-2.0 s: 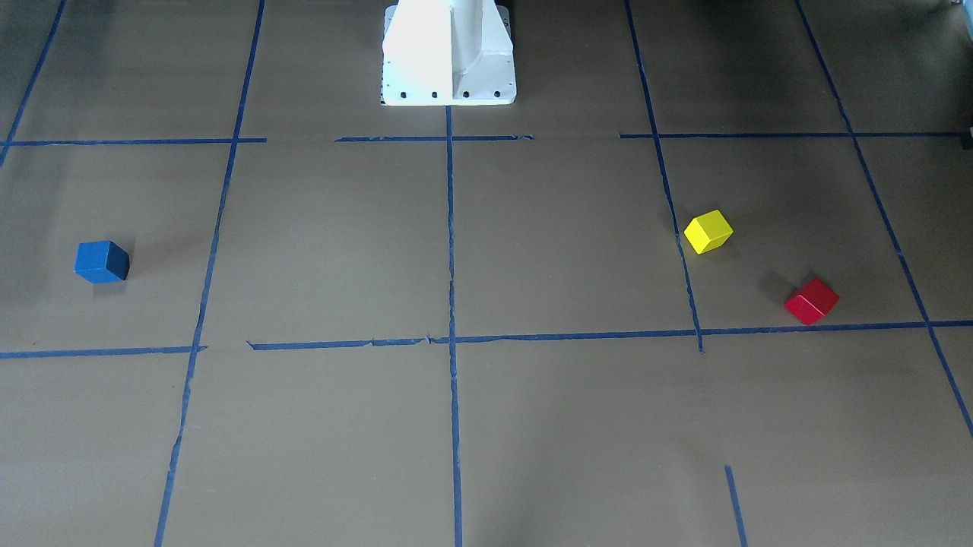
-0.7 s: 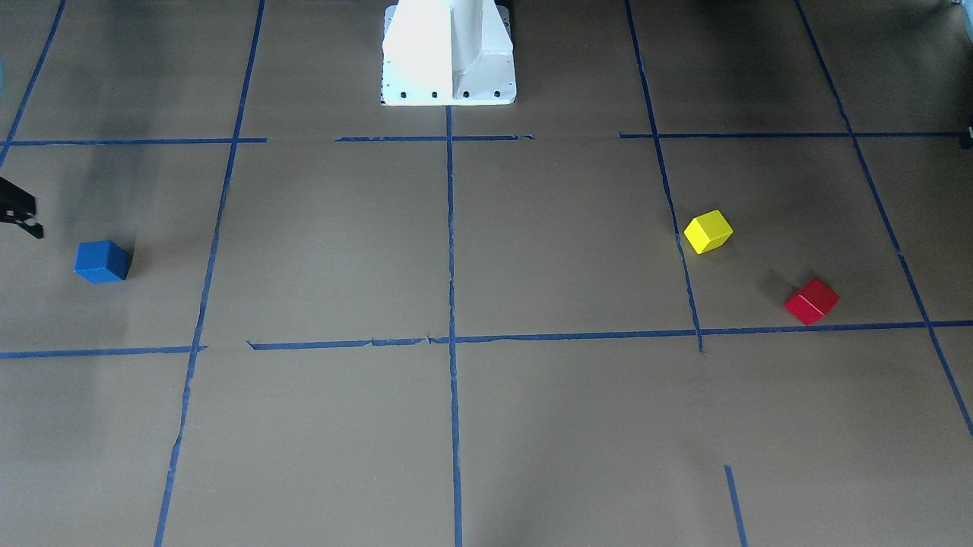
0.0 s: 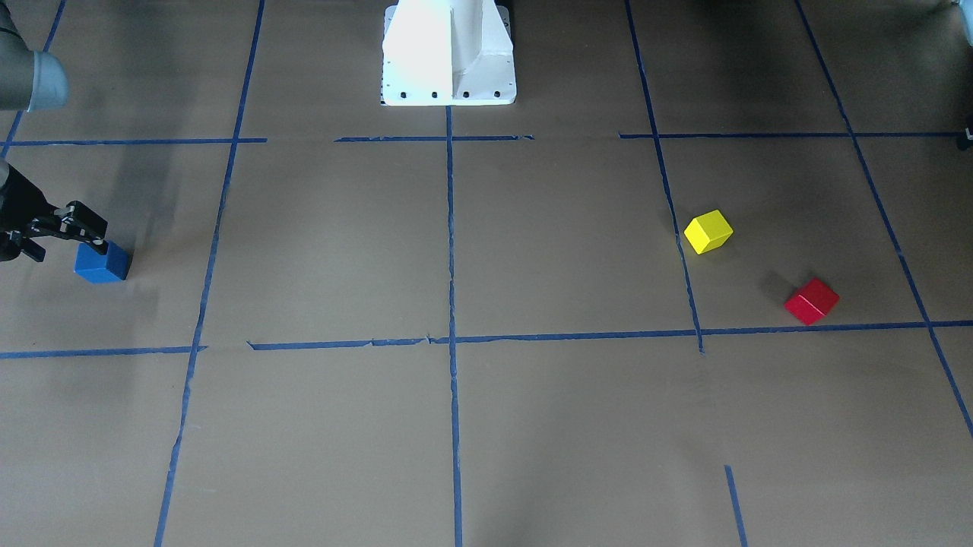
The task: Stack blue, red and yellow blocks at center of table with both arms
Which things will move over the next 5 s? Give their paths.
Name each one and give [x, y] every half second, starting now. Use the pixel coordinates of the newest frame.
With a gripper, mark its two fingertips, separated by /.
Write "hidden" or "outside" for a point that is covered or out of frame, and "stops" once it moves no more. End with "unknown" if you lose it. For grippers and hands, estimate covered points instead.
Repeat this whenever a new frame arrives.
blue block: [102, 261] [102, 261] [121, 263] [182, 267] [284, 264] [407, 257] [454, 253] stops
robot's left gripper: outside/[962, 145] outside/[961, 145] outside/[961, 145] outside/[961, 145] outside/[961, 145] outside/[961, 146] outside/[961, 146] outside/[961, 146] outside/[961, 146] outside/[959, 149] outside/[965, 170]
robot's right gripper: [90, 251]/[29, 257] [112, 251]/[53, 258] [119, 258]/[76, 264] [161, 264]/[126, 270] [329, 266]/[296, 268] [450, 259]/[419, 258] [470, 255]/[440, 254] [483, 251]/[430, 251] [450, 265]/[391, 267] [266, 289]/[196, 301] [14, 250]/outside

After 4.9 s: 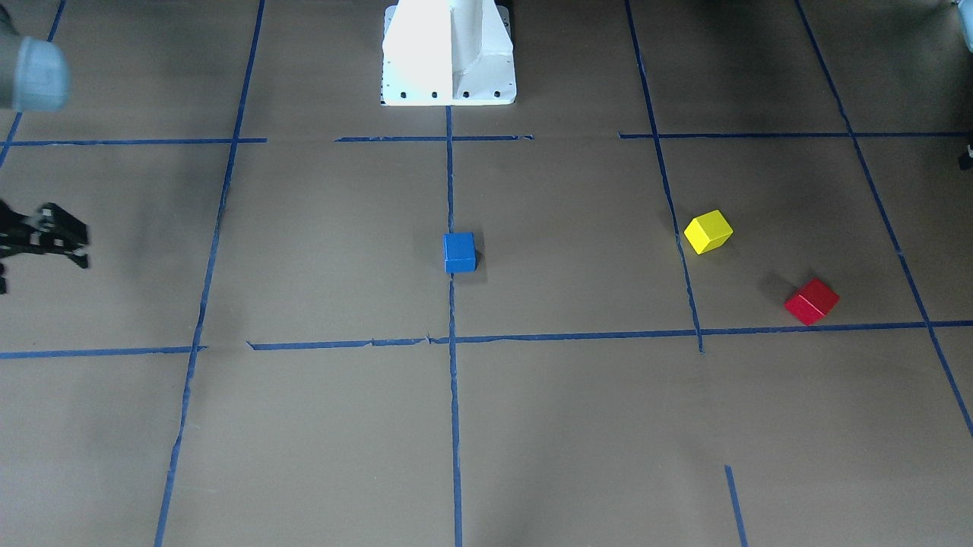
red block: [812, 301] [812, 301] [812, 301] [812, 301] [812, 301] [812, 301] [812, 301] [797, 302] [774, 303] [725, 295] [608, 263]
robot's left gripper: outside/[963, 164] outside/[967, 180] [944, 230]/[885, 208] [872, 285]/[823, 253] [843, 294]/[797, 260] [844, 307]/[797, 273] [830, 310]/[786, 278] [815, 311]/[780, 285] [811, 321]/[782, 303] [733, 311]/[702, 302] [601, 280]/[570, 281]
robot's right gripper: [83, 269]/[5, 292] outside outside stops

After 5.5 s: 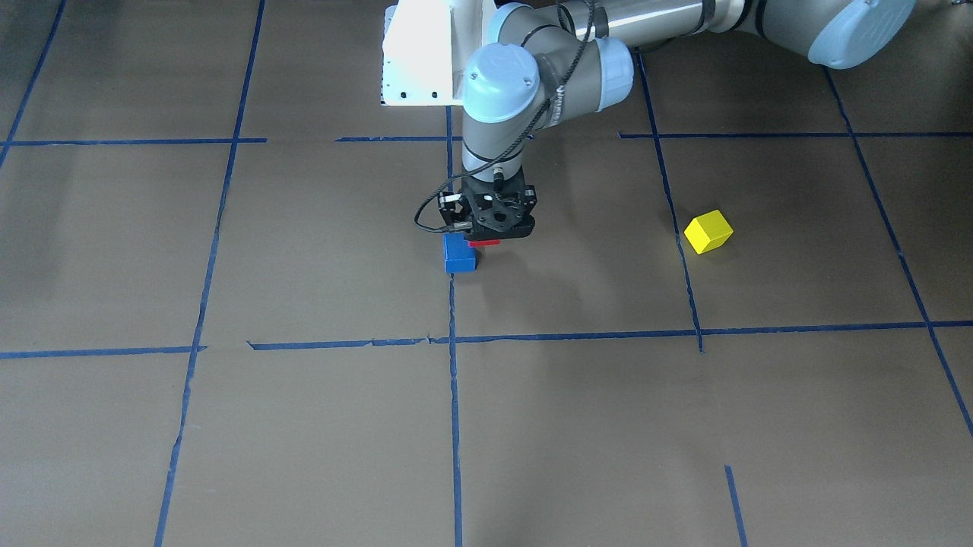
red block: [483, 229] [474, 231] [465, 233] stops
robot's left gripper: [501, 233]/[469, 236] [479, 236]/[447, 238] [473, 237]/[442, 238] [477, 240]/[445, 241] [476, 242]/[444, 243] [477, 247]/[444, 248] [478, 247]/[446, 248] [482, 245]/[436, 246] [502, 248]/[446, 247] [630, 238]/[573, 227] [714, 203]/[661, 208]

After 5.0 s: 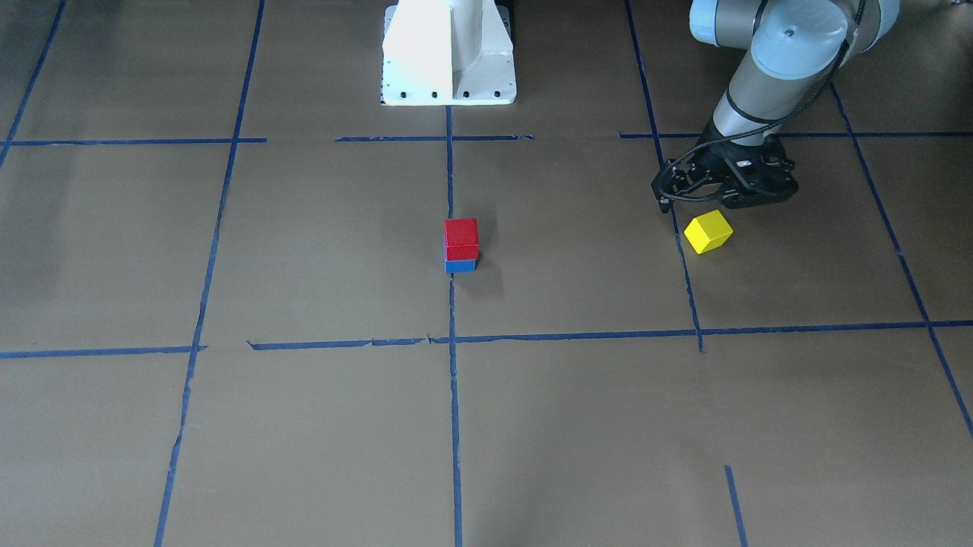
yellow block: [708, 231] [708, 231] [708, 231] [695, 230] [651, 229] [607, 227] [555, 226] [498, 226] [458, 227] stops
robot's left gripper: [716, 202]/[664, 209] [744, 214]/[698, 228] [724, 214]/[680, 227] [719, 221]/[676, 234] [711, 226]/[681, 234] [647, 227]/[617, 231] [545, 220]/[512, 218] [487, 216]/[453, 214] [474, 224]/[440, 223] stops

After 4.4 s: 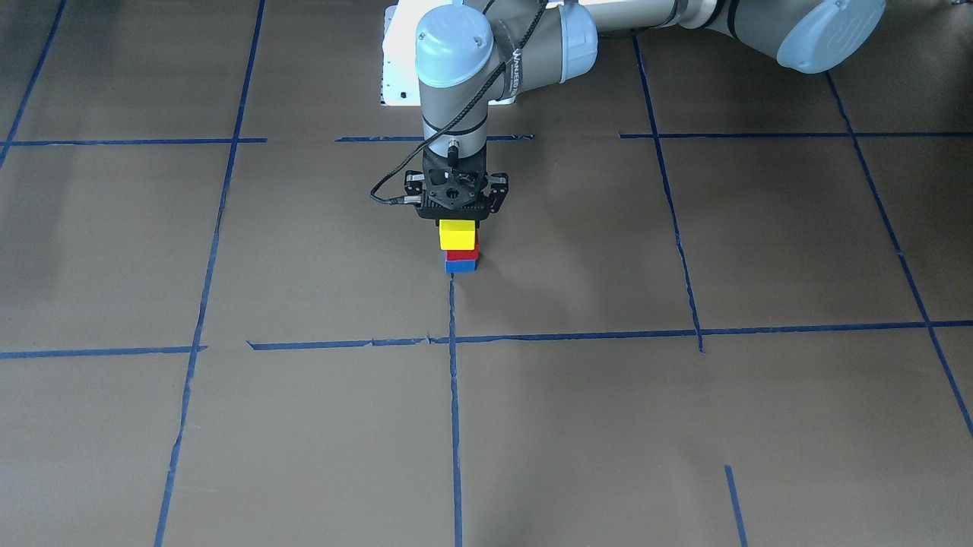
robot's left gripper: [474, 224]/[441, 223] [476, 222]/[443, 221] [476, 222]/[443, 221] [480, 221]/[438, 220] [505, 207]/[446, 204] [626, 201]/[564, 192] [812, 198]/[747, 188] outside/[925, 158] outside/[966, 144] stops

